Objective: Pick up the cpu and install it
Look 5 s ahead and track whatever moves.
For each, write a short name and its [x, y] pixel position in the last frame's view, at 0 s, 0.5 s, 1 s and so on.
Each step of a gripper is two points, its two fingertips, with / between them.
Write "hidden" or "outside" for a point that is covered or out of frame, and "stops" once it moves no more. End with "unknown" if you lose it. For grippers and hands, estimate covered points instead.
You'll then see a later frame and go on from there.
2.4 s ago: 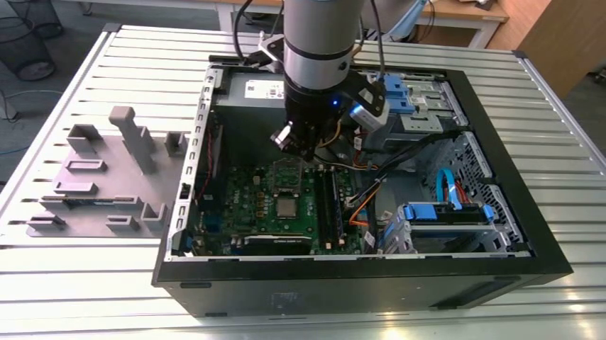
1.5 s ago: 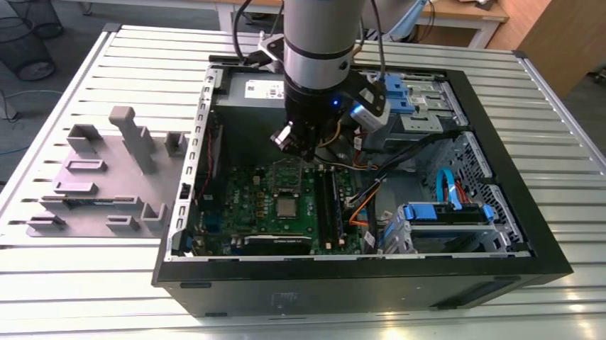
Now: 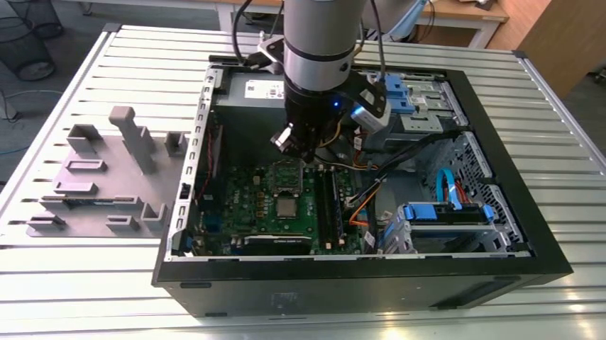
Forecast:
metal CPU socket load plate: [287, 178] [287, 178] [287, 178] [287, 179] [287, 180] [287, 181] [287, 183] [287, 191] [286, 207] stops
gripper: [310, 162]/[309, 162] [310, 163]/[309, 163] [310, 164]/[309, 164] [310, 166]/[310, 166] [310, 168]/[310, 169] [310, 171]/[310, 171] [310, 174]/[310, 174] [310, 177]/[310, 177] stops

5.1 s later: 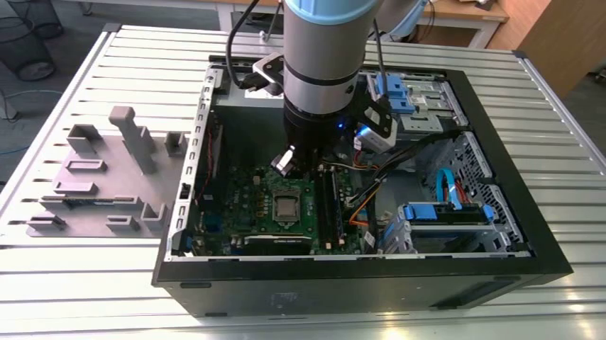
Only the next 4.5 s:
gripper: [311, 180]/[310, 181] [311, 181]/[310, 181] [310, 182]/[310, 182] [310, 182]/[310, 182] [310, 182]/[310, 182] [309, 182]/[309, 182] [305, 182]/[305, 182] [303, 183]/[303, 184] stops

